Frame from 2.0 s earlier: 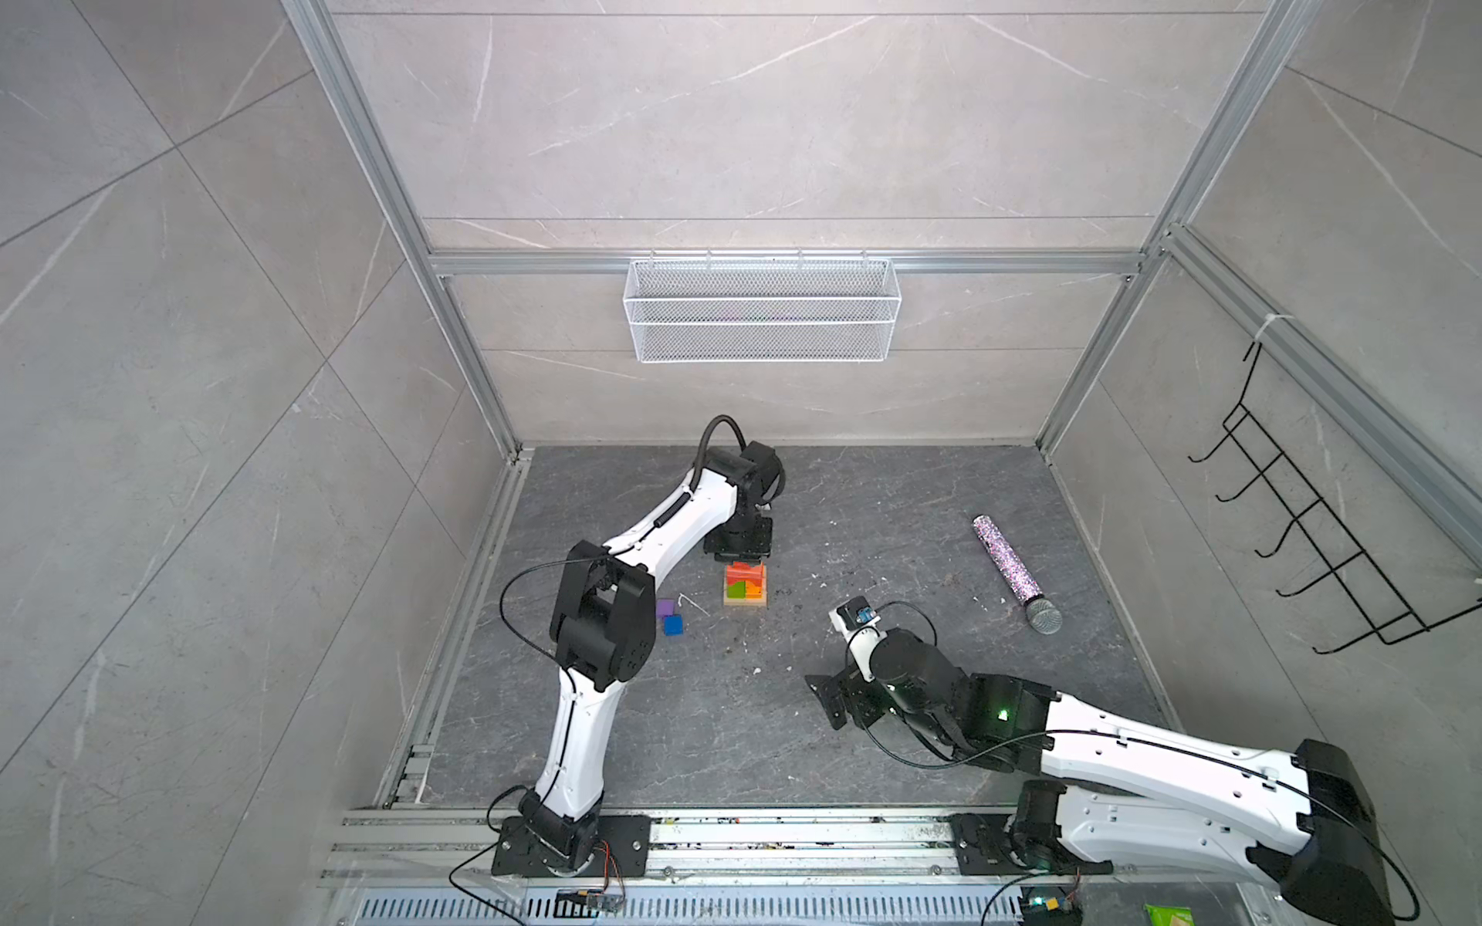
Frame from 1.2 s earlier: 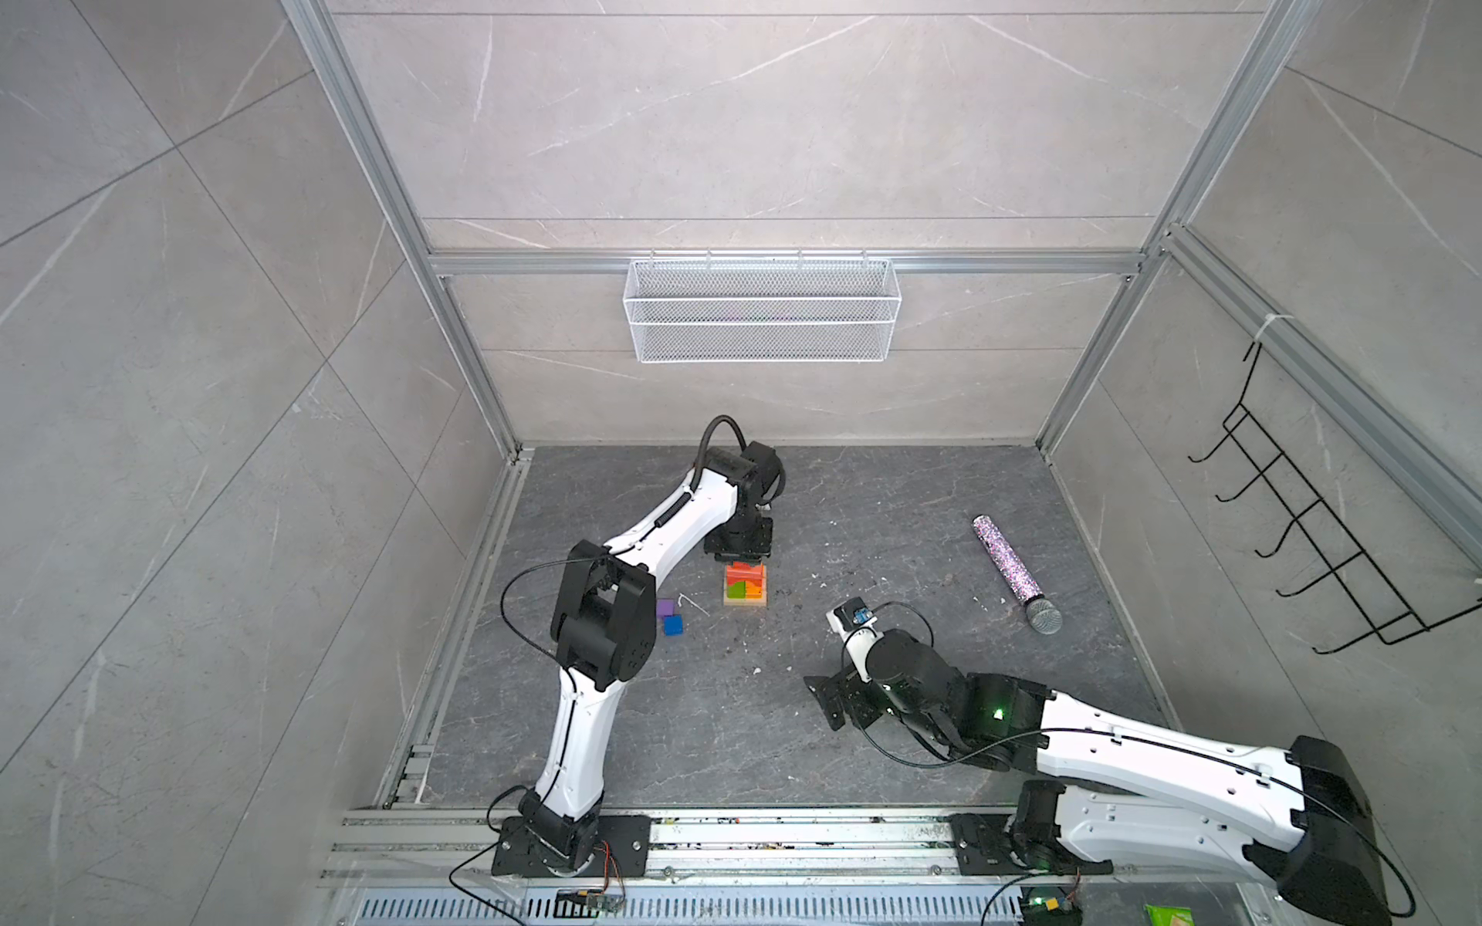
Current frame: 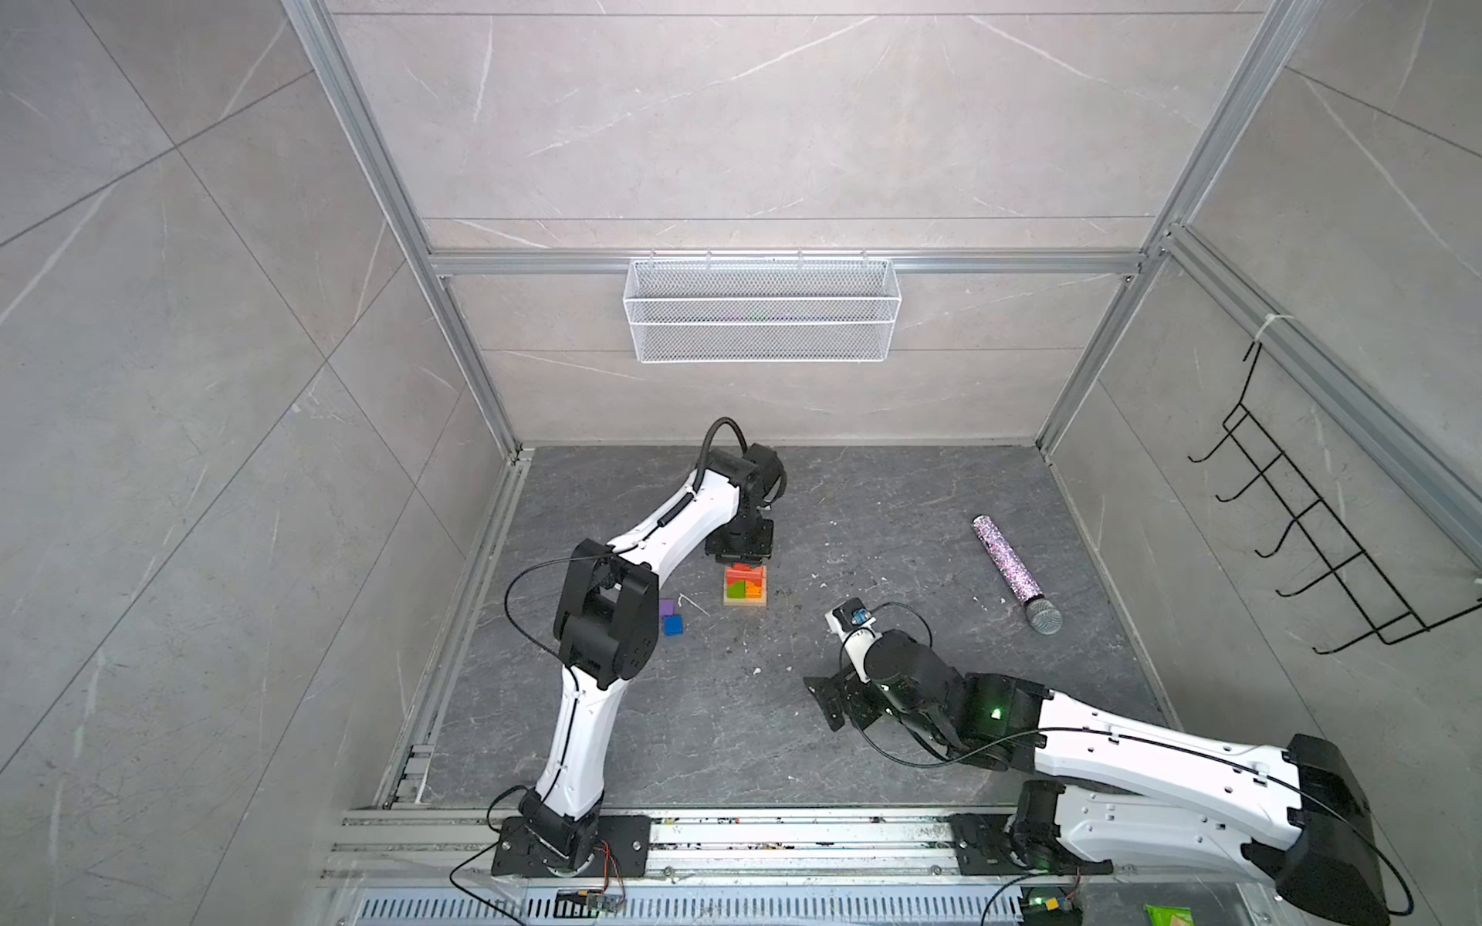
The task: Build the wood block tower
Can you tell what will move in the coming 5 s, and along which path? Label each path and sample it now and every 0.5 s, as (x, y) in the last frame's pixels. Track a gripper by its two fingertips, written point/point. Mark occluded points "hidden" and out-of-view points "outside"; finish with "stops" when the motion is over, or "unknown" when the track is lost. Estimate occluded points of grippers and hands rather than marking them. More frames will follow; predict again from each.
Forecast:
robot's left gripper: (738, 560)/(753, 561) (736, 560)/(756, 562) (734, 560)/(758, 562) (732, 544)/(765, 546) (713, 551)/(754, 554) (680, 580)/(724, 580) (646, 633)/(688, 626) (645, 634)/(701, 621) (652, 633)/(693, 623) stops

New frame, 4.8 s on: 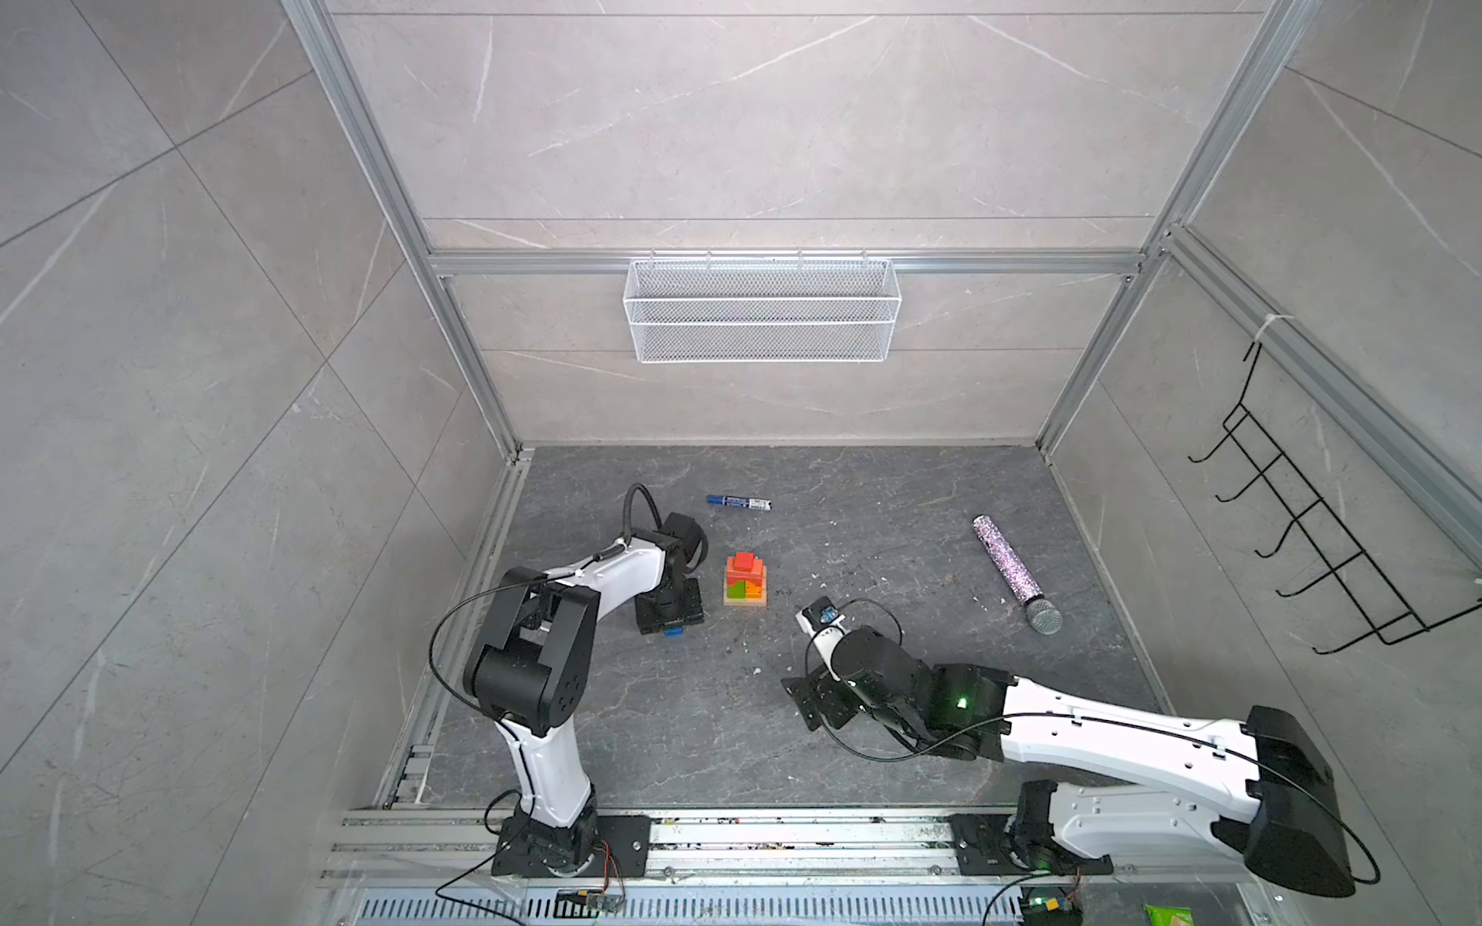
blue cube: (674, 627) (674, 627) (678, 621) (683, 611) hidden hidden hidden (750, 551) stops
robot's left gripper: (659, 626)/(690, 620) (664, 625)/(684, 621) (669, 622)/(685, 618) (677, 607)/(693, 603) (688, 585)/(704, 582) (705, 559)/(721, 557) (726, 547)/(743, 547) (745, 541)/(761, 543) stops

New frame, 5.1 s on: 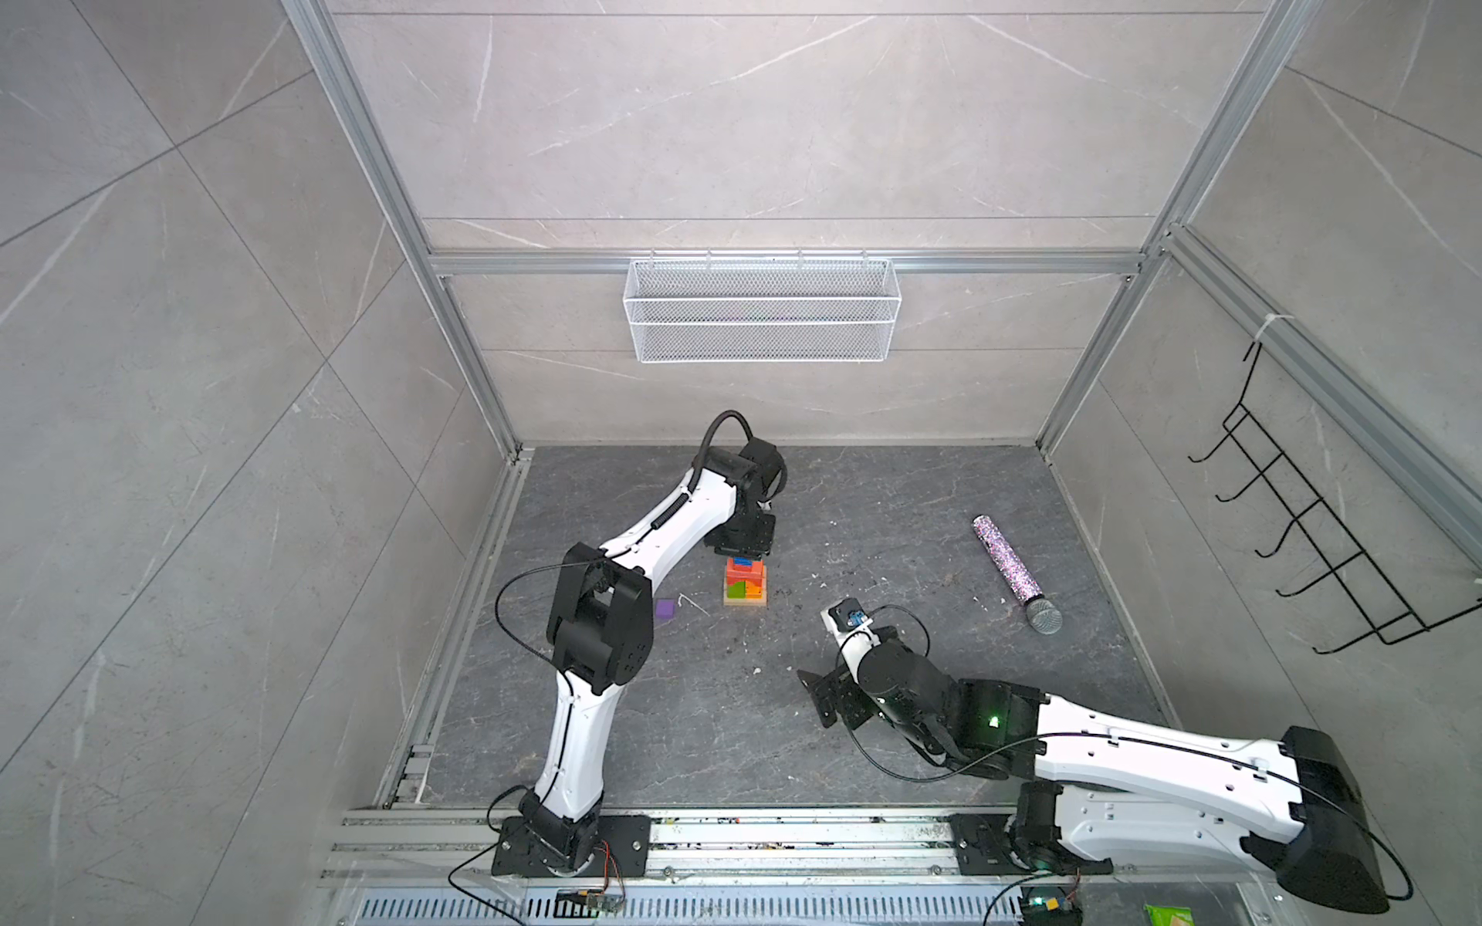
robot's left gripper: (738, 550)/(754, 552) (740, 551)/(757, 554) (738, 550)/(756, 553) (737, 552)/(755, 555) (735, 554)/(756, 557) (731, 556)/(758, 560) (718, 551)/(771, 558) (719, 545)/(775, 553) (679, 580)/(738, 584) (634, 614)/(692, 608) (632, 629)/(677, 620)

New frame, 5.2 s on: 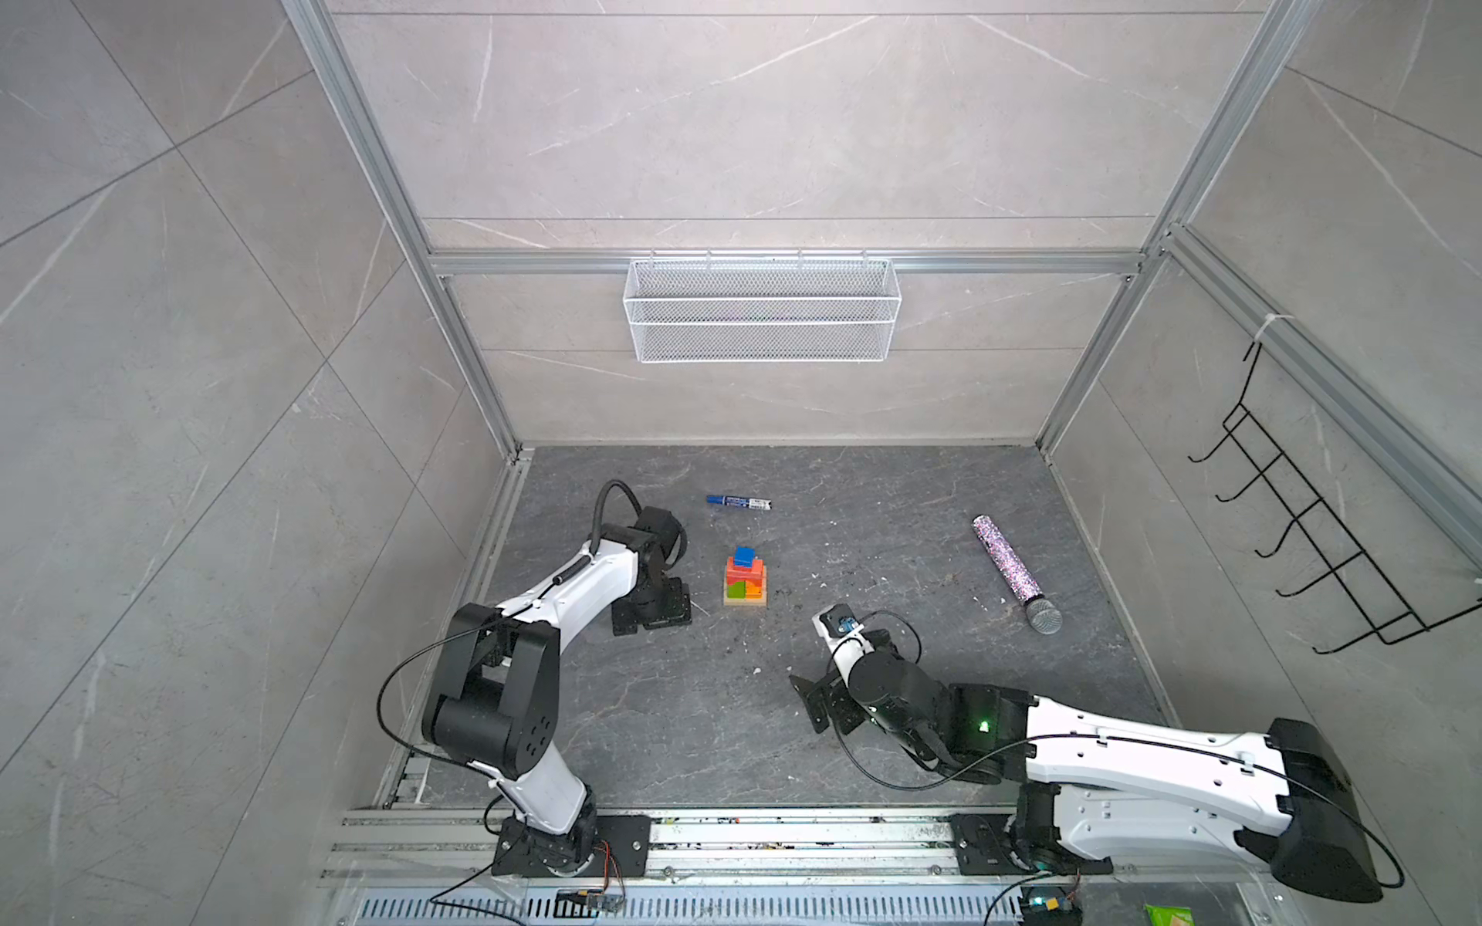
purple cube: hidden hidden hidden (662, 609) (662, 609) hidden hidden hidden hidden (746, 546) (746, 546)
robot's left gripper: (637, 628)/(679, 621) (647, 612)/(680, 608) (650, 611)/(678, 607) (653, 609)/(675, 606) (657, 608)/(672, 606) (661, 593)/(677, 591) (685, 572)/(701, 570) (719, 547)/(735, 547) (738, 544)/(754, 545) stops

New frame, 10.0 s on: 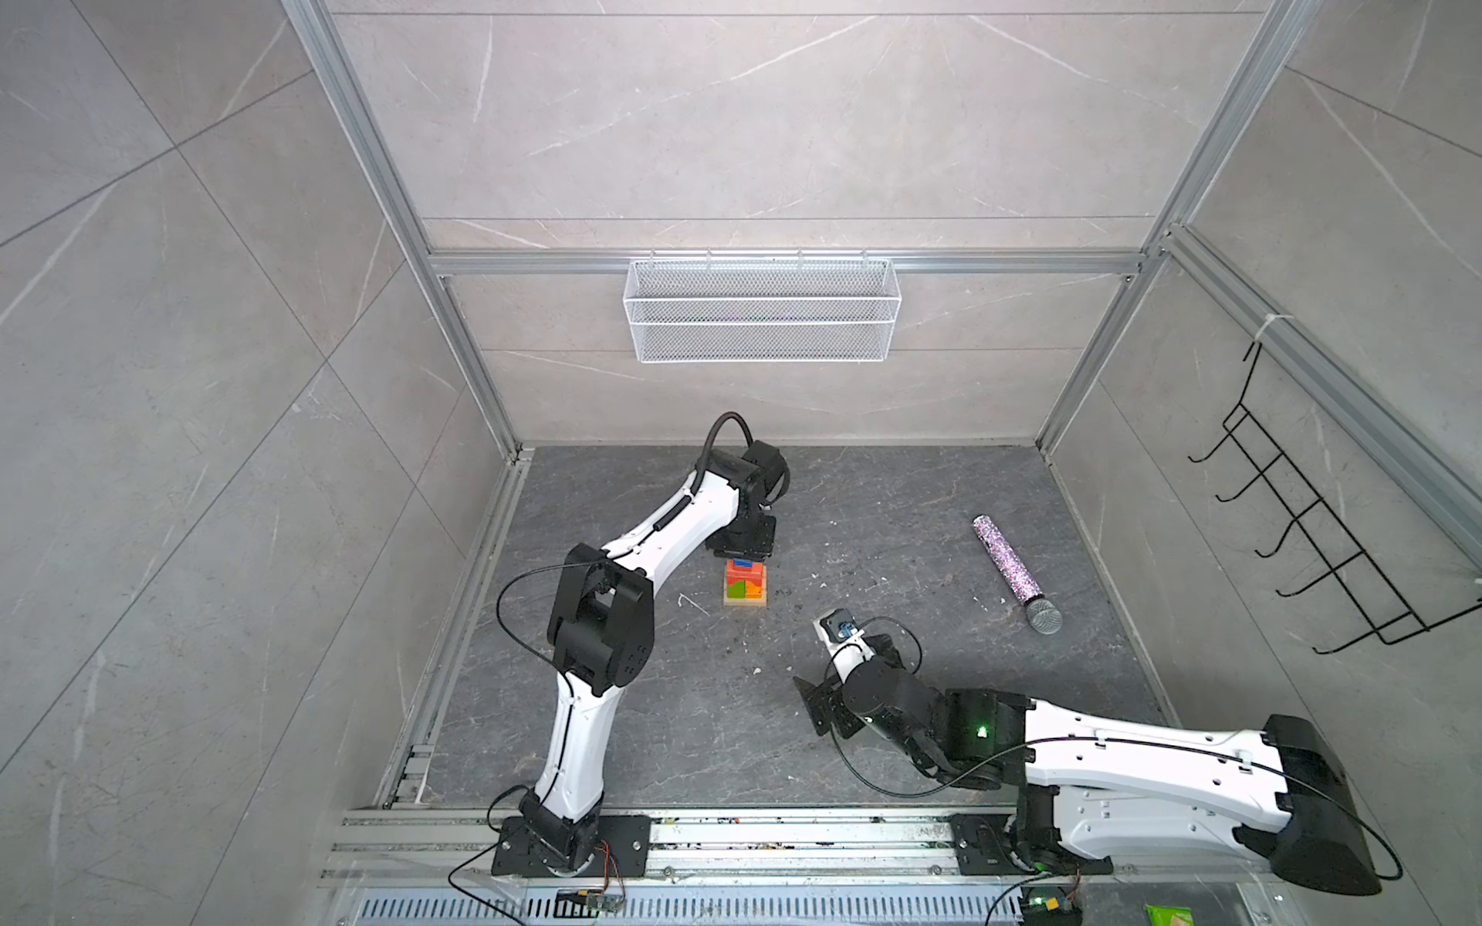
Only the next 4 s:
robot's left gripper: (737, 552)/(757, 554) (735, 554)/(757, 557) (724, 553)/(771, 559) (719, 536)/(775, 543) (678, 500)/(741, 506) (598, 524)/(658, 525) (550, 597)/(607, 590) stops
robot's right gripper: (797, 680)/(848, 643) (797, 680)/(848, 643) (797, 680)/(848, 643) (802, 675)/(858, 637) (835, 654)/(894, 611) (899, 575)/(966, 558) (971, 563)/(1037, 574) (953, 569)/(1015, 580) (940, 568)/(999, 573)

